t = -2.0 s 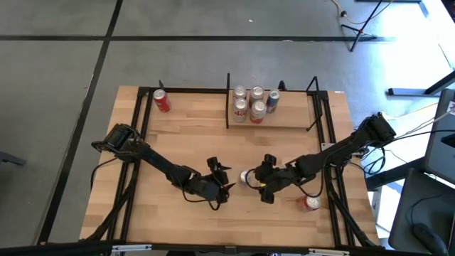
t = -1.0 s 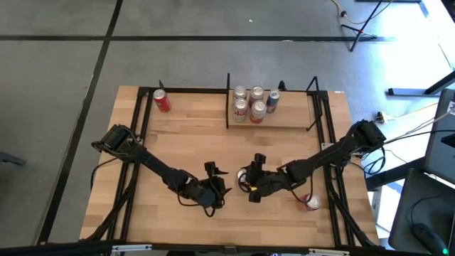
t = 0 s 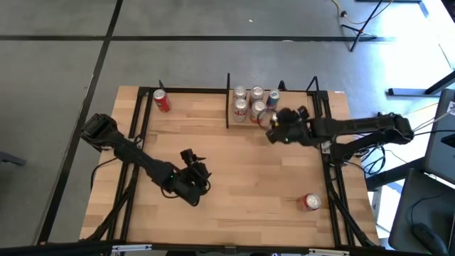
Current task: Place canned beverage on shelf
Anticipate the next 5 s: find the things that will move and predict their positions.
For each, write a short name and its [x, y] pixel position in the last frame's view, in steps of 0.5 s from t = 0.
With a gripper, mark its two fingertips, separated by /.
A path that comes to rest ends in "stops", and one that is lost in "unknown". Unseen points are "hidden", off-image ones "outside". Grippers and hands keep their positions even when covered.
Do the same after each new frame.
silver and blue can: [267, 122] [272, 109] [273, 111] stops
red soda can: [309, 203] [309, 203] [309, 203] [309, 203] [309, 203] [309, 203] [310, 202] [308, 196] [306, 180] [302, 177] [298, 176]
robot's left gripper: [206, 159]/[211, 173] [207, 159]/[211, 172] [207, 159]/[212, 173] [207, 160]/[212, 173] [216, 183]/[217, 198] [231, 211]/[230, 228] [234, 228]/[232, 246] stops
robot's right gripper: [272, 120]/[280, 114] [272, 112]/[280, 107] [269, 112]/[278, 106] [268, 113]/[281, 103] [276, 165]/[284, 150] [304, 195]/[314, 180] [307, 209]/[316, 193] [308, 206]/[317, 189] [307, 201]/[311, 183] [306, 188]/[304, 171] [297, 183]/[294, 169]

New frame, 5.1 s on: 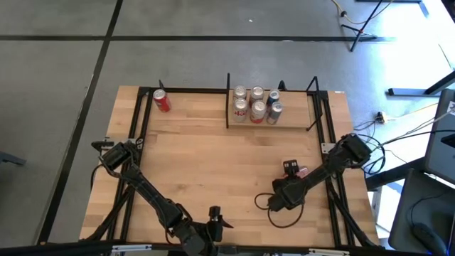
red soda can: [298, 176] [264, 193] [261, 195] [258, 196] [258, 196] [258, 196] [257, 196] [256, 196] [256, 193] stops
robot's left gripper: [233, 229]/[231, 246] [229, 227]/[224, 244] [230, 222]/[225, 237] [231, 221]/[226, 237] [238, 199]/[238, 214] [240, 182]/[242, 195] [244, 181]/[245, 194] [247, 195]/[246, 209] [247, 196]/[246, 210] [235, 201]/[234, 215] [235, 201]/[233, 216]
robot's right gripper: [295, 182]/[293, 171] [262, 198]/[261, 185] [252, 205]/[250, 191] [265, 206]/[262, 190] [269, 204]/[269, 188] [265, 203]/[267, 187] [262, 201]/[264, 185] [261, 197]/[264, 181] [264, 191]/[268, 175] [263, 201]/[263, 183] [255, 197]/[256, 179]

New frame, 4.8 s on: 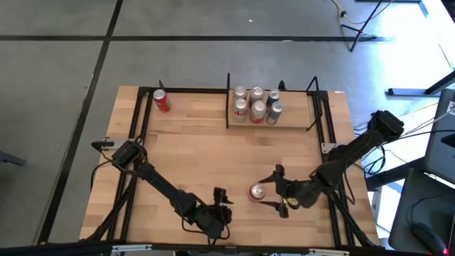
red soda can: [257, 192] [257, 192] [258, 190] [261, 188] [282, 147] [294, 119] [293, 107] [292, 102] stops
robot's left gripper: [234, 203]/[232, 218] [234, 202]/[232, 217] [234, 202]/[232, 217] [232, 203]/[230, 217] [218, 195]/[216, 209] [213, 175]/[210, 189] [215, 166]/[211, 180] [217, 160]/[213, 174] [217, 160]/[213, 173] [217, 160]/[213, 173] [211, 138]/[214, 151]
robot's right gripper: [259, 202]/[258, 183] [254, 202]/[254, 184] [255, 198]/[256, 181] [257, 195]/[258, 181] [279, 153]/[283, 140] [294, 122]/[301, 111] [292, 106]/[298, 97] [288, 102]/[294, 94] [284, 102]/[291, 94] [289, 101]/[298, 91] [271, 105]/[274, 94]

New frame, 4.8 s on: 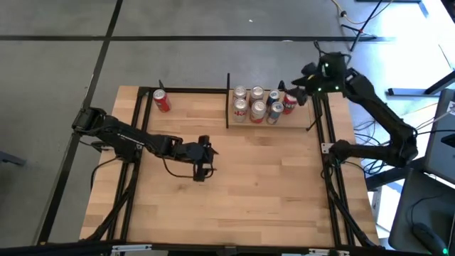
red soda can: [162, 101] hidden hidden [162, 101] [162, 101] [162, 101] [163, 103] [168, 104] [176, 108] [175, 107] [176, 103]
robot's left gripper: [219, 156]/[218, 169] [184, 110]/[192, 121] [157, 96]/[168, 103] [156, 91]/[167, 98] [158, 89]/[172, 97] [157, 89]/[171, 97] [158, 94]/[171, 103] [158, 104]/[168, 111] [169, 112]/[174, 116] [159, 104]/[166, 109] [161, 97]/[174, 105]
robot's right gripper: [285, 92]/[292, 84] [257, 129]/[258, 117] [253, 153]/[251, 139] [253, 154]/[251, 140] [253, 155]/[251, 140] [253, 155]/[251, 140] [253, 155]/[251, 140] [253, 155]/[251, 140] [252, 164]/[249, 150] [252, 174]/[248, 159] [251, 172]/[248, 157]

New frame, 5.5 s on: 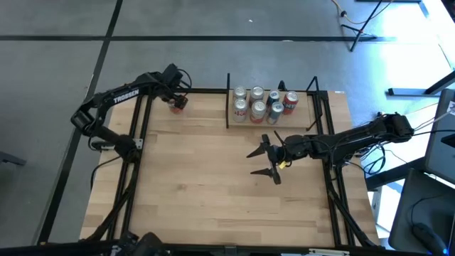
red soda can: [175, 103] [180, 116] [186, 130] [191, 140] hidden hidden hidden [220, 180] [220, 180] [219, 178] [219, 175]
robot's left gripper: [168, 95]/[180, 102] [175, 101]/[184, 107] [179, 107]/[187, 113] [192, 139]/[198, 148] [202, 165]/[211, 173] [211, 171]/[222, 177] [212, 173]/[226, 181] [200, 163]/[212, 175] [190, 157]/[201, 169] [201, 155]/[211, 167] [203, 160]/[212, 174]
robot's right gripper: [250, 172]/[246, 158] [249, 172]/[246, 157] [249, 171]/[246, 156] [250, 176]/[247, 161] [259, 194]/[255, 179] [267, 205]/[260, 190] [268, 207]/[262, 192] [262, 198]/[259, 183] [236, 186]/[237, 171] [222, 183]/[223, 169] [226, 174]/[228, 160]

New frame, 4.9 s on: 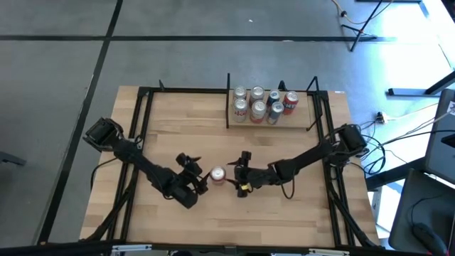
red soda can: [218, 176] [220, 175] [219, 172] [216, 171] [212, 171] [210, 171] [209, 169] [208, 169] [222, 164] [255, 147] [279, 134]
robot's left gripper: [203, 159]/[212, 173] [202, 166]/[209, 181] [202, 166]/[209, 180] [202, 166]/[210, 180] [202, 166]/[210, 180] [202, 166]/[210, 180] [202, 166]/[209, 180] [201, 168]/[208, 183] [197, 175]/[202, 191] stops
robot's right gripper: [224, 177]/[226, 163] [229, 181]/[229, 167] [219, 176]/[220, 162] [217, 177]/[218, 164] [211, 176]/[213, 162] [209, 177]/[212, 161] [206, 177]/[208, 161] [202, 174]/[204, 161] [214, 176]/[215, 161] [248, 149]/[253, 136] [280, 131]/[288, 121]

